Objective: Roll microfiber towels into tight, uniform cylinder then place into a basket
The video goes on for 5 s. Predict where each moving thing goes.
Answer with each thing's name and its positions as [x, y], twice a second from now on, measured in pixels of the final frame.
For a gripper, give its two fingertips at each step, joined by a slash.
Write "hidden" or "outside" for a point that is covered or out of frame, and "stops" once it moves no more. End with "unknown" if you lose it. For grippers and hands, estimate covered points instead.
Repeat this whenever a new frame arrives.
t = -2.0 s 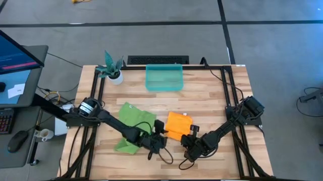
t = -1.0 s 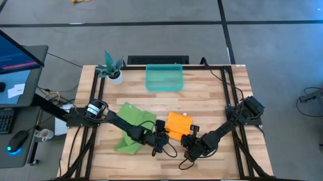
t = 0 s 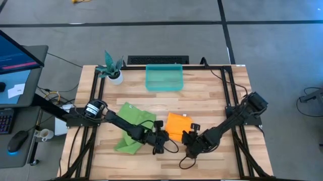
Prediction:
orange microfiber towel: [178, 128] [176, 129] [176, 130] [176, 130] [176, 130] [176, 130] [175, 130] [174, 133] [172, 144] [169, 145] [168, 146]
robot's left gripper: [166, 138]/[166, 138] [166, 140]/[166, 141] [166, 141]/[166, 141] [166, 141]/[166, 141] [166, 141]/[166, 141] [166, 141]/[166, 141] [166, 141]/[166, 141] [164, 143]/[164, 144] [160, 156]/[160, 157] [159, 157]/[159, 157] [157, 156]/[157, 157]
robot's right gripper: [186, 142]/[187, 137] [188, 147]/[189, 143] [182, 146]/[183, 142] [183, 150]/[183, 146] [189, 147]/[190, 144] [184, 146]/[185, 139] [183, 143]/[184, 137] [184, 143]/[184, 142] [183, 162]/[183, 162] [183, 159]/[182, 159] [181, 157]/[181, 156]

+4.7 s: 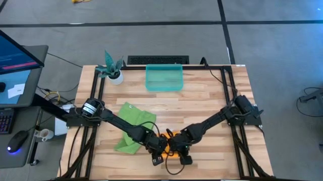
orange microfiber towel: [168, 145] [169, 146] [169, 146] [169, 146] [169, 146] [170, 144] [171, 143] [172, 141] stops
robot's left gripper: [158, 157]/[158, 157] [155, 155]/[155, 158] [152, 163]/[152, 167] [162, 162]/[161, 166] [163, 159]/[162, 163] [163, 154]/[163, 158] [164, 148]/[164, 151] stops
robot's right gripper: [181, 157]/[181, 156] [181, 157]/[181, 157] [181, 156]/[181, 156] [181, 156]/[180, 156] [181, 156]/[181, 156] [181, 156]/[181, 156] [181, 156]/[181, 155] [180, 156]/[180, 154] [184, 155]/[184, 150] [185, 147]/[184, 142] [182, 163]/[180, 159]

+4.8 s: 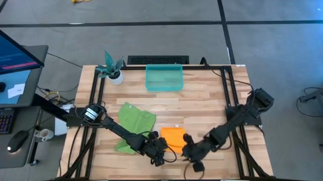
orange microfiber towel: [174, 140] [172, 138] [170, 137] [169, 135] [168, 132] [168, 131] [168, 130] [168, 129] [169, 128] [169, 129] [169, 131]
robot's left gripper: [163, 147]/[164, 150] [163, 147]/[164, 150] [163, 146]/[164, 150] [163, 146]/[164, 149] [163, 143]/[163, 146] [170, 143]/[170, 146] [170, 137]/[170, 137] [166, 135]/[166, 135] [166, 135]/[166, 135] [165, 135]/[165, 135] [164, 140]/[164, 140]
robot's right gripper: [182, 162]/[181, 157] [179, 158]/[179, 156] [178, 149]/[178, 148] [178, 143]/[178, 142] [177, 141]/[177, 141] [176, 139]/[176, 139] [176, 139]/[176, 139] [176, 141]/[176, 140] [175, 138]/[176, 136] [182, 131]/[183, 128] [181, 144]/[181, 140]

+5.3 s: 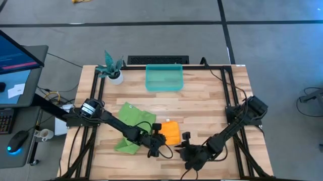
robot's left gripper: [163, 142]/[163, 142] [163, 143]/[163, 143] [163, 143]/[163, 143] [163, 143]/[163, 143] [163, 143]/[163, 143] [163, 143]/[163, 143] [164, 141]/[164, 141] [164, 141]/[164, 141] [164, 139]/[164, 142] [163, 141]/[163, 145] [160, 147]/[160, 151]
robot's right gripper: [175, 151]/[174, 146] [175, 147]/[174, 139] [177, 146]/[176, 138] [175, 151]/[174, 142] [175, 149]/[174, 141] [176, 145]/[176, 139] [176, 144]/[176, 141] stops

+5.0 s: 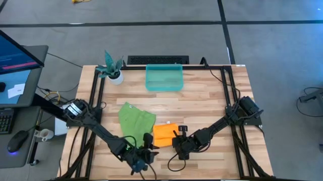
orange microfiber towel: [166, 135] [166, 135] [166, 134] [166, 134] [166, 135] [166, 138] [165, 144] [165, 147] stops
robot's left gripper: [160, 147]/[160, 151] [161, 145]/[160, 152] [160, 142]/[159, 149] [159, 140]/[159, 146] [157, 138]/[157, 143] [156, 148]/[156, 149] [154, 156]/[154, 156] [153, 155]/[154, 156] [154, 153]/[154, 156] [155, 151]/[155, 155] [155, 155]/[155, 160]
robot's right gripper: [176, 144]/[176, 142] [176, 144]/[176, 143] [176, 145]/[176, 143] [176, 145]/[176, 143] [177, 146]/[177, 144] [179, 155]/[179, 154] [180, 161]/[180, 160] [177, 153]/[177, 152] stops

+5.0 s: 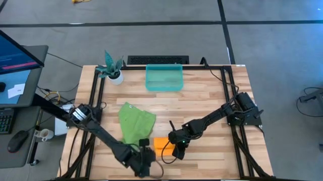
robot's left gripper: [155, 155]/[155, 160] [162, 157]/[162, 162] [162, 153]/[161, 158] [157, 147]/[157, 151] [153, 147]/[153, 152] [156, 150]/[156, 155] [162, 150]/[162, 153] [158, 149]/[158, 151] stops
robot's right gripper: [178, 153]/[178, 152] [178, 152]/[178, 151] [178, 153]/[178, 152] [178, 153]/[178, 152] [178, 153]/[178, 152] [178, 153]/[178, 152] [178, 153]/[178, 151] [178, 153]/[178, 151] [177, 154]/[178, 149] [179, 151]/[181, 146] [181, 148]/[182, 141]

